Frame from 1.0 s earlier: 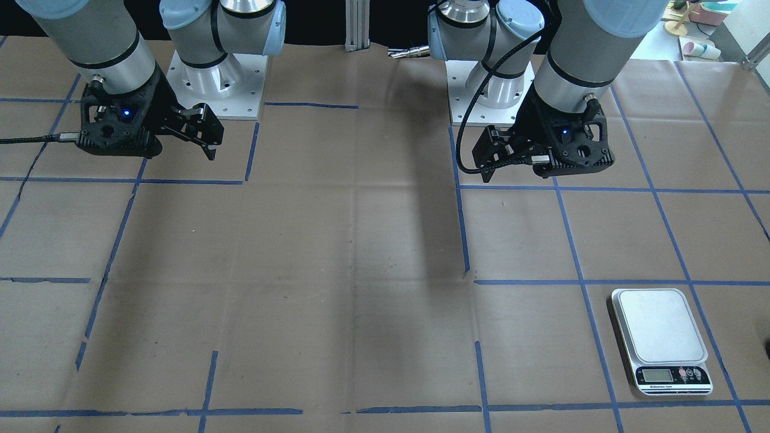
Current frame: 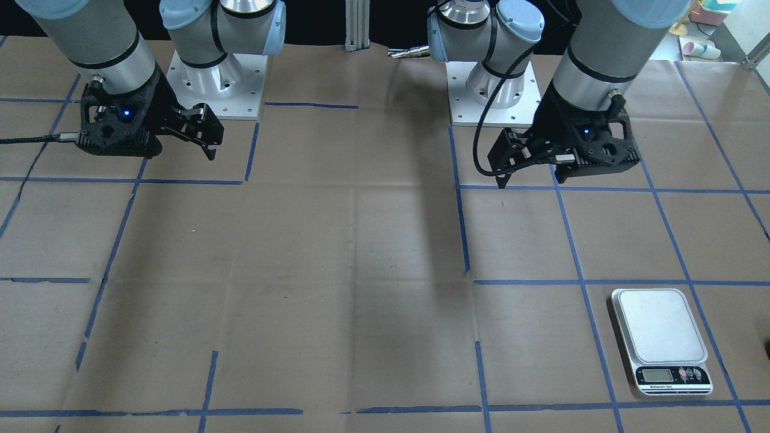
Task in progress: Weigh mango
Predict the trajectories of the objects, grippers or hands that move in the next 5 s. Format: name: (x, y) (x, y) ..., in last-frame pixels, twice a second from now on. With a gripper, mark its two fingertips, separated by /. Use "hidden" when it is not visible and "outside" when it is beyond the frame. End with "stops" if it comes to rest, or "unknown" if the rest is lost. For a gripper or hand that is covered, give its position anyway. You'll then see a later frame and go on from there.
red-yellow mango: hidden hidden hidden hidden hidden hidden hidden hidden hidden (741, 309) (701, 324)
robot's left gripper: (564, 183)/(512, 188) (681, 208)/(630, 214) outside/(769, 258) outside outside outside outside outside outside (717, 309)/(689, 312) (675, 326)/(647, 330)

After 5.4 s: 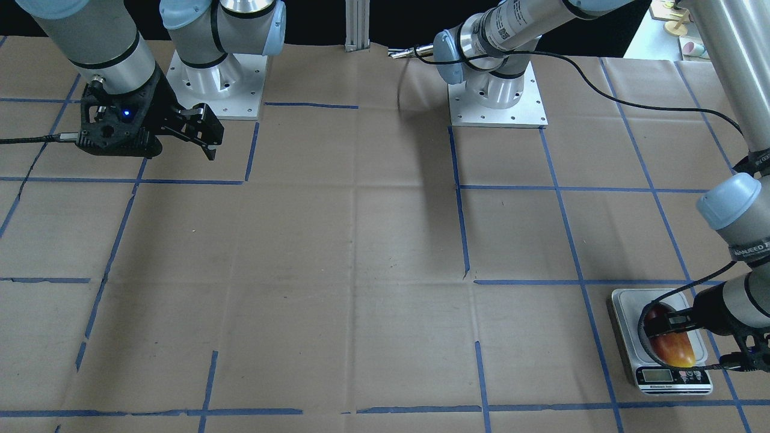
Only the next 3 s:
robot's left gripper: (675, 328)/(646, 332) (701, 323)/(658, 330) (701, 275)/(656, 288) (592, 228)/(539, 239) (540, 173)/(486, 177) (541, 165)/(486, 165) (541, 165)/(487, 165)

